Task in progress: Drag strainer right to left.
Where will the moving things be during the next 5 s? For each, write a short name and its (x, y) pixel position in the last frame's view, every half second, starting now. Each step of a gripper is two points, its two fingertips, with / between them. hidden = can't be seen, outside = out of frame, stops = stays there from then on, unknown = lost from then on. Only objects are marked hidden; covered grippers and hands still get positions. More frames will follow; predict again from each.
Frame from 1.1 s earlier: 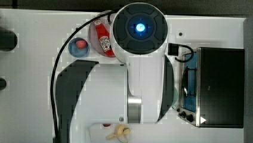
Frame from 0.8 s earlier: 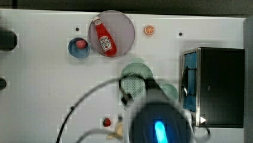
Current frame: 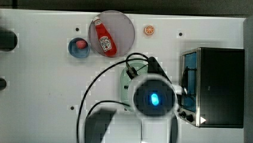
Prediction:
green oval strainer: (137, 88) (137, 88) (137, 87) (134, 84) (124, 86) (113, 87) (102, 87) (89, 83) (78, 82) (69, 81) (63, 81)
gripper: (147, 99)/(133, 78) (136, 96)/(128, 80) (128, 86)/(125, 70) (122, 92)/(121, 77) (111, 93)/(110, 77) (99, 96)/(98, 79) (90, 94)/(90, 78) (75, 86)/(76, 71) (64, 86)/(65, 70) (55, 87)/(57, 71) (49, 83)/(51, 67)

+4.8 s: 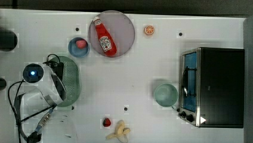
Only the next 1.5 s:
green oval strainer: (64, 81) (61, 80) (58, 79) (56, 79)
gripper: (52, 86)/(54, 70) (44, 84)/(46, 68) (50, 101)/(49, 84) (58, 91)/(46, 69)

